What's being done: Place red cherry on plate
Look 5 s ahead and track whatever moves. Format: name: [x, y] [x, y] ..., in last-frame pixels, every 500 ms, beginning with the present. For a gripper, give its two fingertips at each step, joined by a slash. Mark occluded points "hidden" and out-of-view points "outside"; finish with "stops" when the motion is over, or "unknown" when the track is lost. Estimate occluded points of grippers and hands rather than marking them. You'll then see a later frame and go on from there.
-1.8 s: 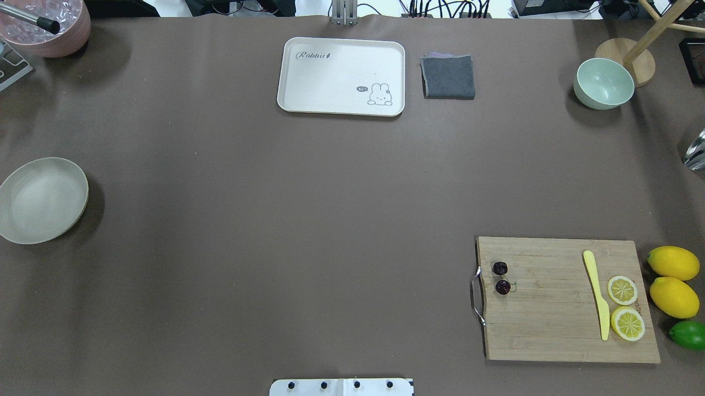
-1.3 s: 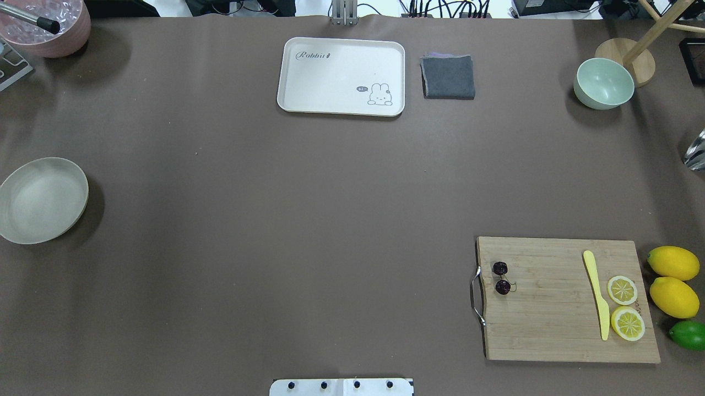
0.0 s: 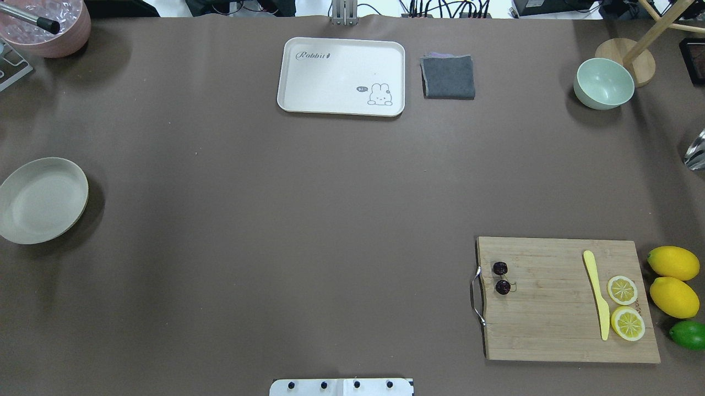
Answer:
round cream plate: [42, 200] [42, 200] [42, 200] [42, 200] [42, 200] [42, 200] [42, 200] [41, 203] [43, 207] [61, 185] [99, 129]
robot's left gripper: outside outside outside outside/[14, 193] outside/[15, 202] outside/[9, 209] outside/[7, 211] outside/[5, 210] outside/[1, 208] [19, 192]/[19, 192] [53, 136]/[54, 136]

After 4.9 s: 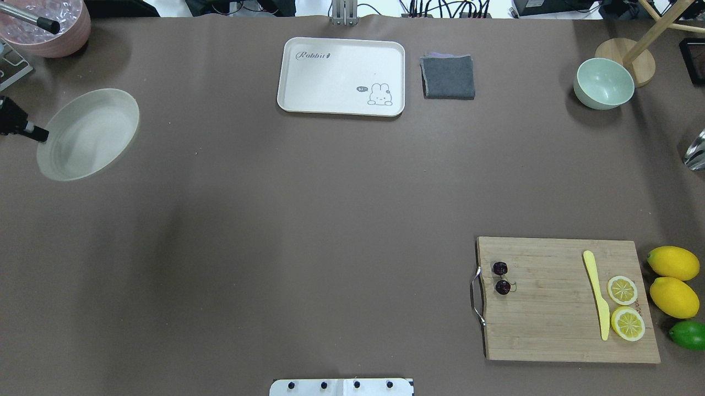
round cream plate: [88, 134] [169, 92] [268, 115] [322, 169] [340, 205] [343, 221] stops
robot's left gripper: [47, 145]/[47, 144] [114, 100]/[115, 100] [213, 120]/[214, 120] [265, 170]/[267, 170] [289, 207]/[291, 207] [294, 221]/[296, 221] [293, 225]/[295, 225] [280, 224]/[306, 223] [190, 199]/[228, 197] [83, 173]/[120, 172] [12, 175]/[48, 174]

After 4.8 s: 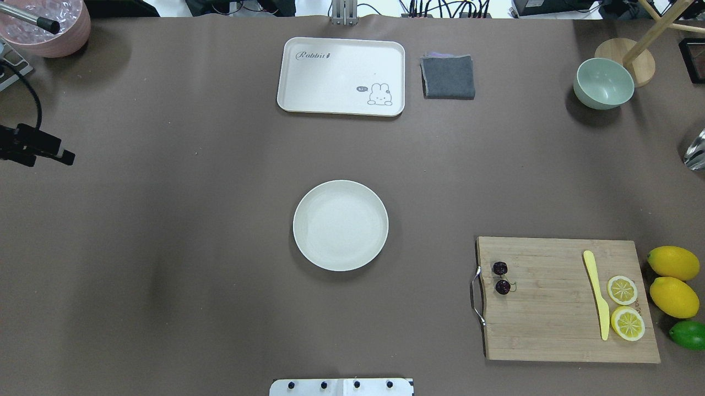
robot's left gripper: [37, 170]/[73, 169] outside/[16, 183] outside outside outside outside outside outside outside stops
robot's right gripper: outside outside outside [597, 214]/[657, 213] [530, 257]/[584, 253] [506, 259]/[555, 254] [498, 260]/[543, 254] [492, 269]/[534, 264] [488, 278]/[529, 274] [488, 282]/[520, 279] [496, 282]/[505, 282]

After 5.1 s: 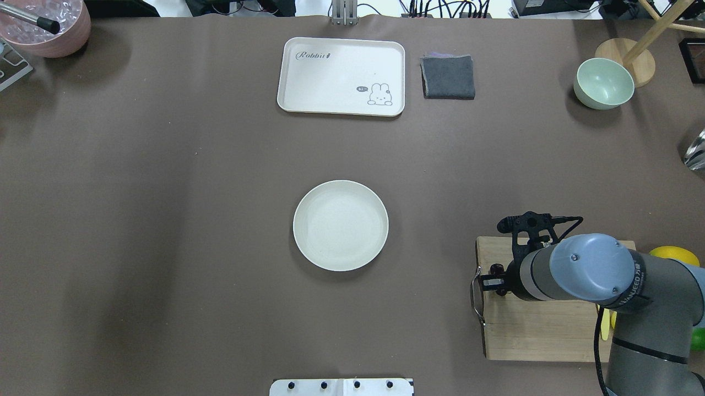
pair of dark red cherries: [499, 279] [504, 268] [535, 240] [520, 206] [464, 163] [404, 190] [352, 194] [340, 201] [337, 213] [337, 222] [337, 228]
robot's right gripper: [496, 282]/[505, 282] [501, 272]/[507, 271] [539, 233]/[546, 233] [550, 170]/[559, 170] [456, 165]/[465, 165] [381, 197]/[389, 196] [349, 192]/[356, 192] [340, 198]/[346, 198] [337, 217]/[343, 217] [339, 230]/[345, 229] [329, 223]/[355, 223]

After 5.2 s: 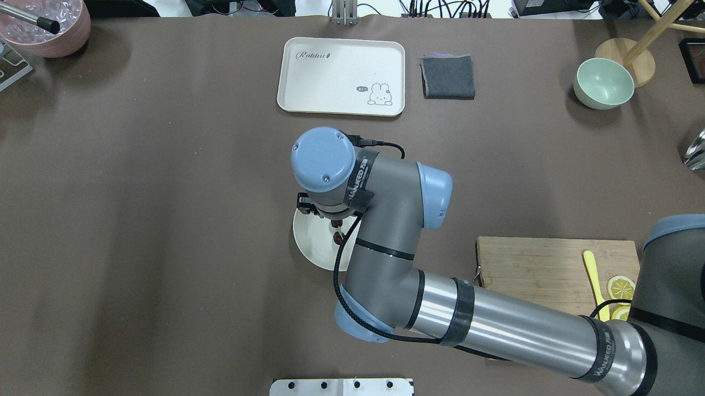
robot's right gripper: [326, 208]/[364, 210] [389, 167]/[441, 168] [572, 128]/[624, 123] outside outside outside outside outside outside outside outside

